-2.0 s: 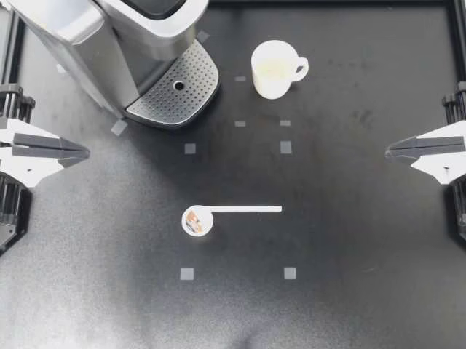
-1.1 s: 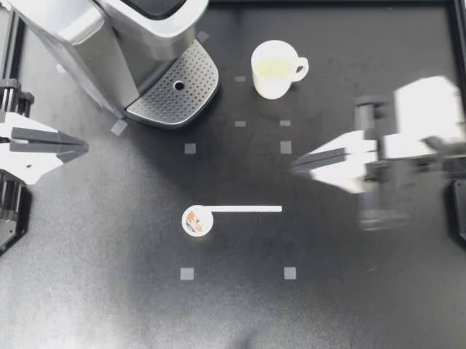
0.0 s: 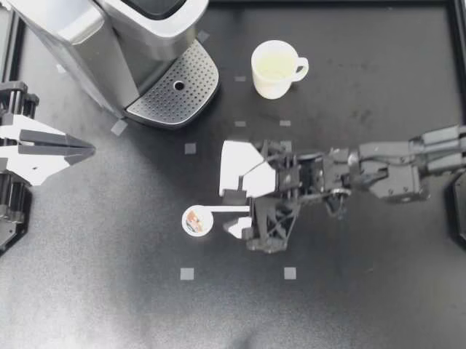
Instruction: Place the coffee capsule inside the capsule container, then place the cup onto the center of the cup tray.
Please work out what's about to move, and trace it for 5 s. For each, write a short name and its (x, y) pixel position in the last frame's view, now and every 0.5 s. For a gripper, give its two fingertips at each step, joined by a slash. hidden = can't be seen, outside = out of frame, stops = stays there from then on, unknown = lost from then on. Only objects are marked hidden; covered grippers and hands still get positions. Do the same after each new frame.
white coffee capsule with red label: (197, 220) (197, 220) (197, 220) (197, 220) (197, 220) (196, 220) (196, 220) (226, 208) (243, 202) (253, 197) (257, 195)
robot's left gripper: (79, 145)/(79, 149) (80, 146)/(79, 149) (80, 145)/(79, 149) (80, 146)/(79, 149) (80, 146)/(79, 149) (81, 148)/(81, 151) (87, 149)/(87, 152) (161, 127)/(161, 131) (171, 87)/(171, 90) (170, 67)/(171, 70) (179, 58)/(180, 61)
robot's right gripper: (229, 231)/(232, 178) (219, 241)/(222, 189) (213, 245)/(215, 194) (203, 245)/(205, 194) (199, 243)/(200, 196) (198, 236)/(199, 202) (197, 233)/(198, 201) (229, 221)/(230, 187) (253, 215)/(253, 180) (262, 208)/(263, 173) (266, 208)/(266, 173)

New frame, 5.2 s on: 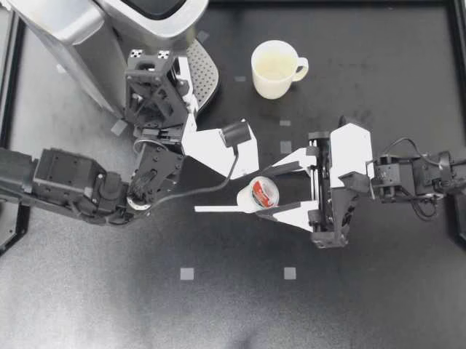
white coffee capsule with red label: (258, 195) (258, 195) (258, 194) (258, 194) (257, 193) (256, 191) (254, 189) (251, 188) (248, 186) (240, 96) (221, 28)
silver coffee machine lid: (153, 12) (152, 10) (151, 9) (150, 8) (147, 7) (145, 5) (139, 4) (133, 2) (127, 1) stops
robot's left gripper: (177, 53)/(177, 56) (172, 42)/(173, 44) (169, 35)/(170, 37) (166, 23)/(166, 25) outside outside outside outside outside outside outside
robot's right gripper: (266, 208)/(267, 173) (266, 208)/(266, 173) (266, 208)/(266, 173) (265, 208)/(266, 173) (266, 207)/(266, 173) (265, 206)/(266, 171) (265, 203)/(265, 167) (261, 202)/(261, 165) (260, 200)/(260, 164) (252, 126)/(258, 89) (226, 35)/outside

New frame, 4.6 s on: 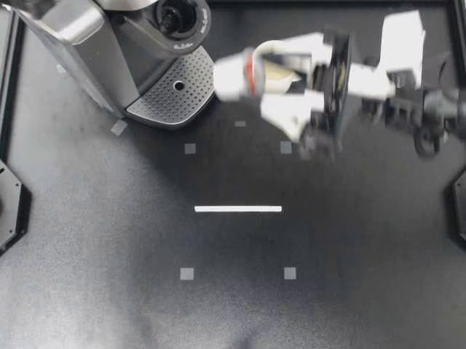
white coffee capsule with red label: (238, 74) (216, 16) (201, 7) (192, 10) (184, 12) (180, 13) (179, 14) (179, 15) hidden hidden hidden
silver coffee machine lid: (127, 1) (127, 1) (127, 1) (127, 1) (127, 1) (127, 1) (127, 1) (130, 2) (137, 4) (143, 5) (148, 7)
robot's right gripper: (251, 96)/(260, 59) (219, 32)/outside (202, 20)/outside (192, 23)/outside (182, 28)/outside (170, 32)/outside (180, 38)/outside (219, 49)/outside (255, 53)/(266, 18) (266, 54)/(277, 19) (277, 60)/(287, 24)

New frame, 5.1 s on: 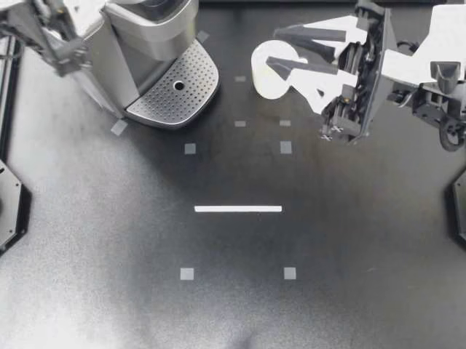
robot's left gripper: outside outside outside/(157, 2) outside outside outside outside outside outside stops
robot's right gripper: (278, 62)/(288, 25) (285, 62)/(294, 26) (285, 68)/(294, 32) (291, 62)/(301, 29) (318, 55)/(321, 24) (317, 65)/(315, 27) (311, 66)/(310, 29) (303, 75)/(303, 40) (301, 77)/(302, 46) (299, 77)/(299, 59) (297, 70)/(297, 61)

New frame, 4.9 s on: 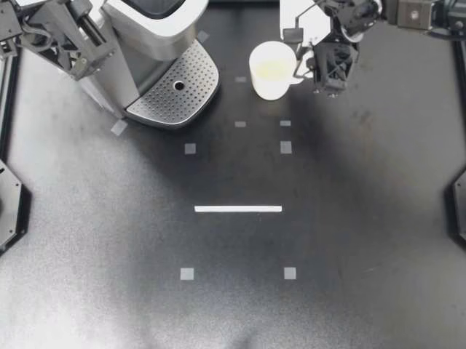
white mug: (275, 71) (257, 76) (238, 79) (214, 71) (200, 69) (192, 71) (186, 72) stops
robot's right gripper: (298, 72)/(298, 63) (297, 69)/(297, 63) (259, 77)/(259, 72) (236, 69)/(236, 63) (220, 71)/(220, 66) (214, 72)/(214, 67) (213, 85)/(213, 53) (224, 87)/(224, 55) (251, 89)/(255, 56) (275, 92)/(278, 73) (281, 89)/(285, 71)

